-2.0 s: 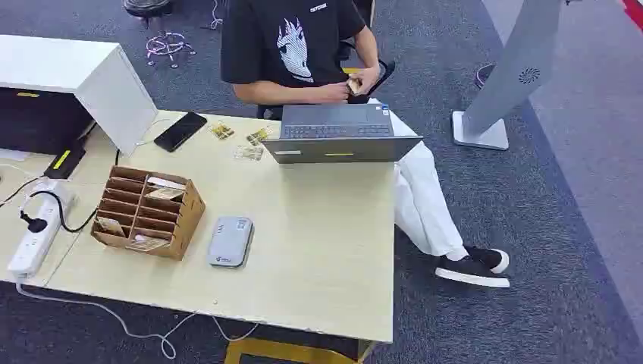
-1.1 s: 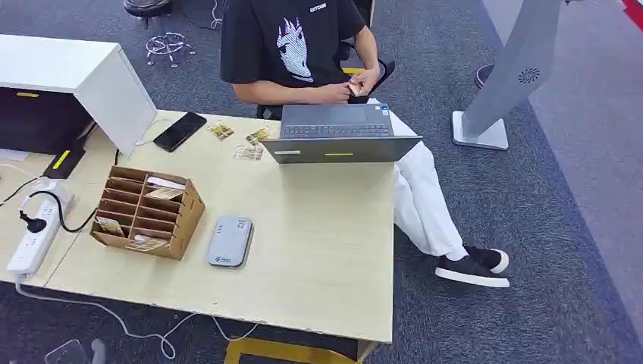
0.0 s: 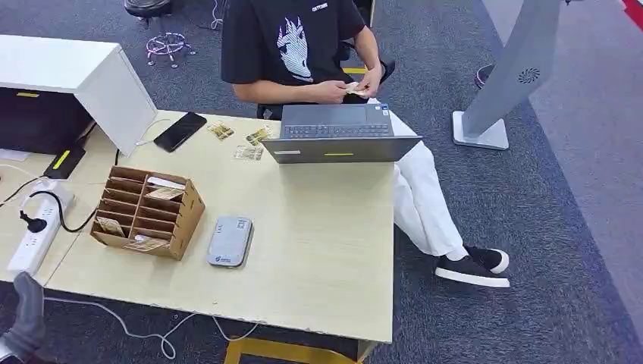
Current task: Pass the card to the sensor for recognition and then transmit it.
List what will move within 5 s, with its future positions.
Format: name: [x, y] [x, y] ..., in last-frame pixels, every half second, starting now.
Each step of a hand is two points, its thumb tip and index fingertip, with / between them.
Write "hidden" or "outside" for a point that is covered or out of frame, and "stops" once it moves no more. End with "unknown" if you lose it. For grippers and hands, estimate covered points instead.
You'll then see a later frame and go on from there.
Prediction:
beige printed card: [352, 88] [323, 66] [189, 97] [152, 149] [124, 180] [109, 169] [103, 166] [111, 166] [173, 183] [205, 204] [209, 221]
small stack of cards: [360, 90] [365, 81] [404, 70] [399, 74] [398, 76] [398, 76] [390, 80] [369, 92] [358, 94] stops
robot hand: [23, 274]/[0, 332] [40, 250]/[0, 297] [79, 228]/[0, 263] [116, 210]/[48, 182] [137, 197]/[78, 132] [116, 177]/[104, 157] [108, 167]/[105, 159] [116, 167]/[111, 161] [176, 184]/[174, 176] [208, 205]/[209, 197] [211, 223]/[211, 214]
human hand on the left: [347, 85]/[348, 92] [314, 65]/[313, 72] [192, 90]/[198, 99] [160, 136]/[168, 144] [137, 165]/[146, 172] [123, 157]/[132, 164] [180, 128]/[187, 139] [315, 101]/[322, 110] [356, 92]/[364, 101] [354, 90]/[363, 101] [353, 88]/[363, 101]
human hand on the right: [358, 87]/[364, 96] [363, 79]/[366, 88] [405, 68]/[413, 71] [400, 72]/[409, 76] [398, 73]/[407, 78] [399, 73]/[408, 78] [390, 76]/[398, 82] [366, 84]/[374, 91] [354, 85]/[362, 94] stops

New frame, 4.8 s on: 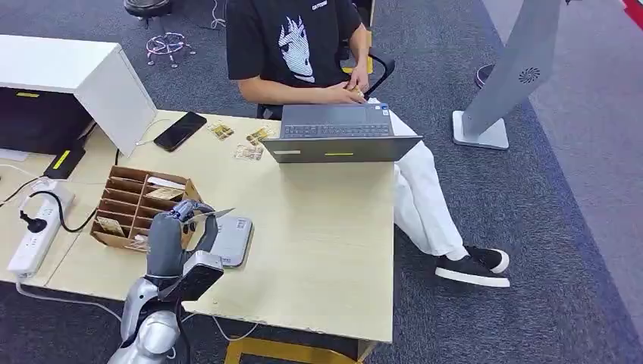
beige printed card: [209, 215] [210, 230] [208, 247] [202, 257] [192, 261] [179, 255] [175, 231] [165, 203] [111, 152] [86, 108] [118, 105]
small stack of cards: [356, 92] [355, 92] [355, 92] [354, 91] [354, 90] [354, 92] [354, 93] [355, 93] [365, 89] [373, 87] [373, 87]
robot hand: [211, 217]/[211, 209] [212, 232]/[211, 222] [211, 250]/[209, 239] [204, 260]/[202, 249] [194, 264]/[192, 254] [183, 259]/[180, 248] [179, 235]/[176, 225] [171, 203]/[168, 195] [121, 153]/[118, 141] [90, 113]/[86, 99] [92, 109]/[71, 80]
human hand on the left: [354, 88]/[364, 101] [352, 86]/[362, 101] [352, 86]/[362, 101] [352, 86]/[362, 100] [352, 86]/[362, 100] [352, 88]/[362, 101] [352, 88]/[362, 101] [344, 77]/[355, 89] [212, 77]/[213, 93] [98, 88]/[102, 106] [110, 93]/[121, 108]
human hand on the right: [351, 85]/[359, 92] [351, 84]/[359, 92] [351, 84]/[359, 92] [351, 84]/[359, 92] [351, 84]/[359, 92] [351, 86]/[359, 94] [351, 86]/[359, 94] [353, 86]/[361, 93] [366, 83]/[372, 89] [373, 81]/[379, 86] [372, 81]/[378, 86]

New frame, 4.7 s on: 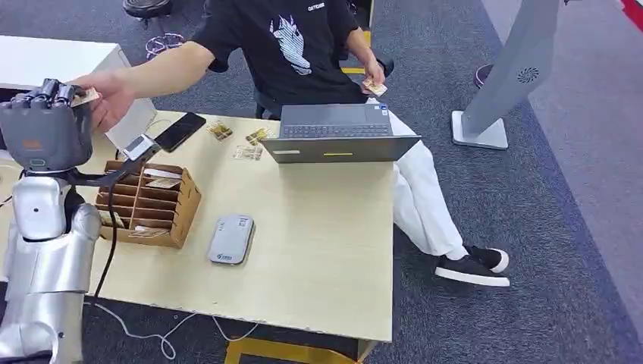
beige printed card: [82, 98] [141, 109] [200, 121] [238, 126] [246, 122] [244, 137] [242, 146] hidden hidden hidden hidden
yellow printed card: [259, 136] [258, 136] [256, 136] [254, 132] [253, 122] [247, 138] [245, 149] hidden hidden hidden hidden
robot hand: [83, 105]/[78, 90] [97, 113]/[66, 73] [110, 121]/[54, 55] [139, 131]/[79, 48] [189, 146]/[160, 56] [147, 193]/[145, 110] [98, 232]/[112, 156] [75, 241]/[87, 169] [81, 252]/[89, 186] [99, 263]/[107, 202] [101, 270]/[111, 211]
human hand on the left: [72, 85]/[84, 103] [136, 99]/[145, 112] [199, 112]/[206, 121] [239, 119]/[245, 125] [243, 117]/[252, 120] [250, 133]/[257, 139] [267, 132]/[275, 141] [325, 97]/[337, 106] [346, 82]/[359, 91] stops
human hand on the right: [374, 80]/[380, 85] [371, 81]/[377, 86] [368, 81]/[374, 86] [365, 81]/[372, 87] [365, 81]/[371, 87] [367, 81]/[373, 86] [365, 80]/[372, 85] [352, 80]/[359, 85] [346, 79]/[354, 86] stops

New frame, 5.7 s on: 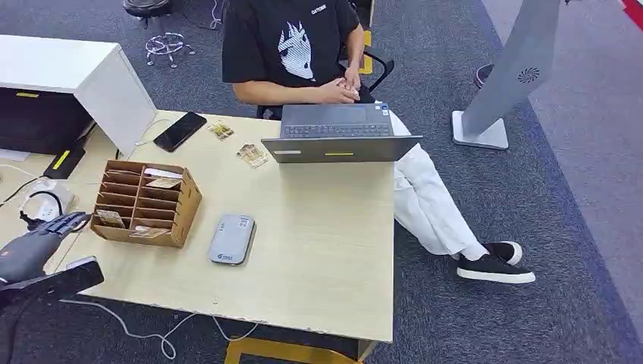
robot hand: [84, 263]/[88, 215] [92, 256]/[89, 210] [119, 237]/[111, 186] [138, 243]/[133, 191] [143, 248]/[140, 202] [142, 249]/[137, 206] [143, 249]/[138, 206] [142, 247]/[138, 208] [139, 242]/[138, 212] [135, 237]/[138, 216] [129, 236]/[133, 221]

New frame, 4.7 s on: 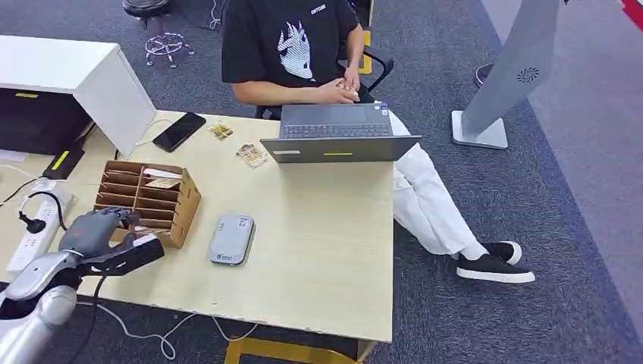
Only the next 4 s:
beige printed card: [150, 232] [146, 234] [143, 234] [121, 196] [93, 144] [71, 114] [58, 100] [50, 82] [49, 64]
robot hand: [134, 235]/[138, 218] [126, 236]/[130, 222] [123, 236]/[127, 223] [102, 191]/[108, 180] [72, 134]/[80, 126] [47, 103]/[56, 97] [31, 88]/[40, 80] [25, 70]/[33, 62] [31, 54]/[34, 37]
human hand on the left: [345, 80]/[358, 96] [345, 80]/[358, 96] [345, 80]/[358, 96] [346, 80]/[359, 96] [333, 74]/[343, 89] [198, 90]/[198, 100] [75, 99]/[65, 106] [61, 89]/[50, 97] [64, 76]/[50, 83]

